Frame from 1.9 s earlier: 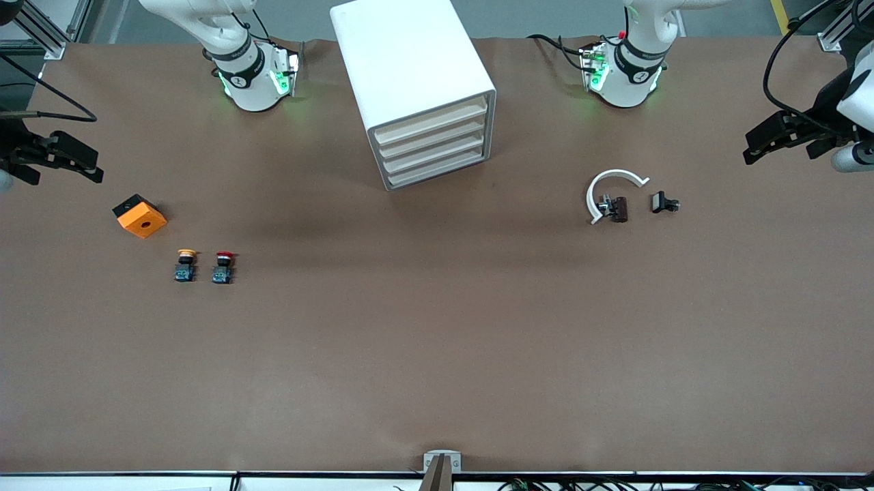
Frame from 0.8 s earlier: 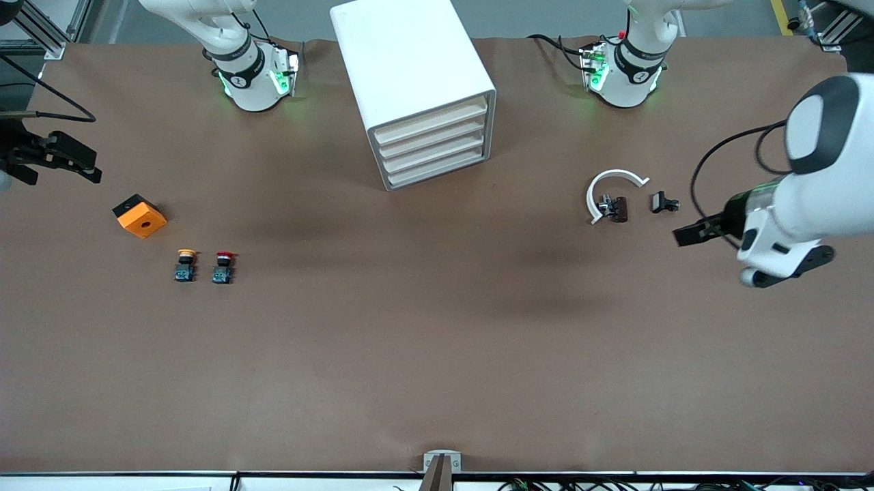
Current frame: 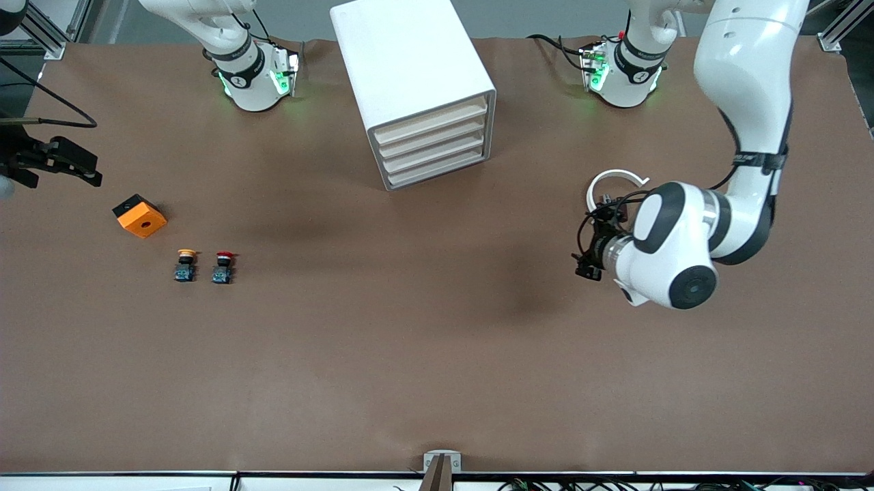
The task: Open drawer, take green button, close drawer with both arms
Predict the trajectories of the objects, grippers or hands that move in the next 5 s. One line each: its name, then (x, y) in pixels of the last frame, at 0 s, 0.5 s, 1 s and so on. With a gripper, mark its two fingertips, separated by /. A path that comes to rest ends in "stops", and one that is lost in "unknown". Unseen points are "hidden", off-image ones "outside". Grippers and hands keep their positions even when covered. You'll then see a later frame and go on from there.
white drawer: (418, 112) (418, 112) (418, 112) (418, 112) (418, 112) (422, 121) (437, 156) (446, 176) stops
robot's left gripper: (576, 254)/(588, 215) (517, 231)/(519, 197) (474, 197)/(471, 174) (451, 172)/(448, 157) (441, 154)/(438, 142) (441, 153)/(441, 150) (458, 184)/(457, 182) (471, 214)/(468, 207) (493, 256)/(483, 230) (536, 290)/(526, 252) (610, 299)/(598, 249)
robot's right gripper: (38, 182)/(97, 181) (38, 182)/(97, 181) (39, 182)/(97, 181) (39, 182)/(97, 181) (35, 182)/(95, 181) (35, 182)/(94, 182) (39, 185)/(98, 183) (77, 185)/(136, 180) (148, 176)/(205, 175) (228, 172)/(280, 175) (309, 172)/(353, 185)

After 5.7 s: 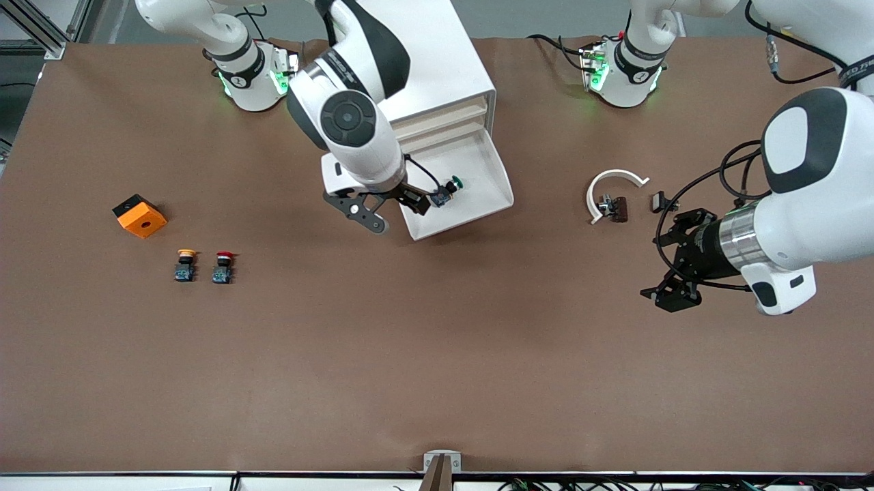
green push button: (445, 191) (445, 191) (445, 191) hidden hidden hidden hidden hidden (296, 224) (240, 264) (247, 267)
robot's left gripper: (646, 293)/(657, 245) (648, 264)/(679, 226) (630, 245)/(667, 217) (600, 228)/(636, 204) (582, 221)/(619, 200) (578, 222)/(615, 203) (584, 226)/(621, 205) (595, 235)/(632, 213) (576, 250)/(612, 230) (538, 269)/(572, 253) (486, 260)/(519, 247)
robot's right gripper: (380, 186)/(415, 208) (404, 186)/(437, 208) (421, 185)/(452, 205) (420, 187)/(451, 206) (424, 187)/(451, 204) (432, 192)/(445, 201) (429, 196)/(442, 205) (368, 205)/(385, 212) (279, 234)/(297, 235) (226, 284)/(243, 281) (231, 285)/(247, 283)

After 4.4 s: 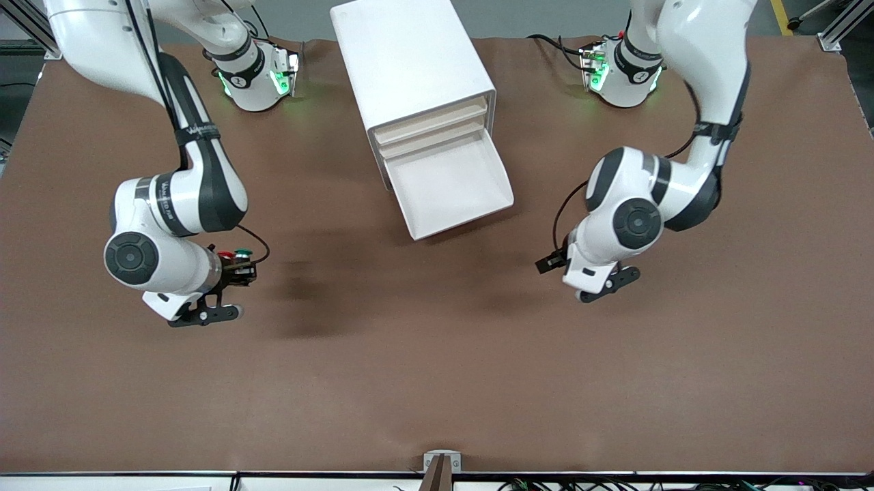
white drawer: (447, 180) (447, 180) (445, 176) (435, 152) (424, 125) (418, 112) stops
green push button: (239, 263) (246, 266) (252, 268) stops
robot's left gripper: (544, 265)/(579, 249) (493, 264)/(525, 251) (461, 232)/(492, 220) (442, 208)/(473, 195) (427, 187)/(456, 171) (423, 176)/(451, 159) (464, 244)/(491, 221) (568, 310)/(594, 280) (659, 292)/(693, 264) (734, 218)/(783, 198) (781, 167)/(841, 159)
robot's right gripper: (229, 280)/(247, 277) (228, 287)/(245, 284) (241, 280)/(257, 277) (245, 278)/(260, 275) (246, 279)/(263, 276) (226, 278)/(263, 272) (211, 264)/(251, 261) (187, 249)/(231, 246) (171, 228)/(218, 225) (155, 211)/(204, 207) (132, 206)/(181, 204)

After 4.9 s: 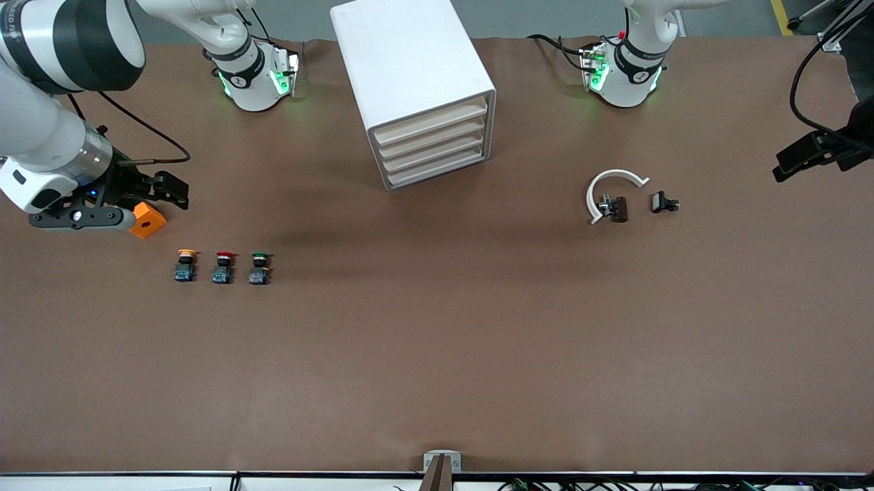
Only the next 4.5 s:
robot's left gripper: (778, 176)/(837, 166) (780, 145)/(841, 137) (776, 143)/(836, 137) (758, 142)/(819, 139) (743, 141)/(804, 140) (732, 140)/(793, 141) (728, 141)/(789, 143) (731, 141)/(792, 142) (741, 142)/(801, 142) (743, 145)/(802, 143)
robot's right gripper: (134, 206)/(184, 204) (127, 205)/(177, 203) (90, 176)/(144, 175) (65, 169)/(120, 168) (61, 159)/(118, 158) (51, 156)/(110, 155) stops

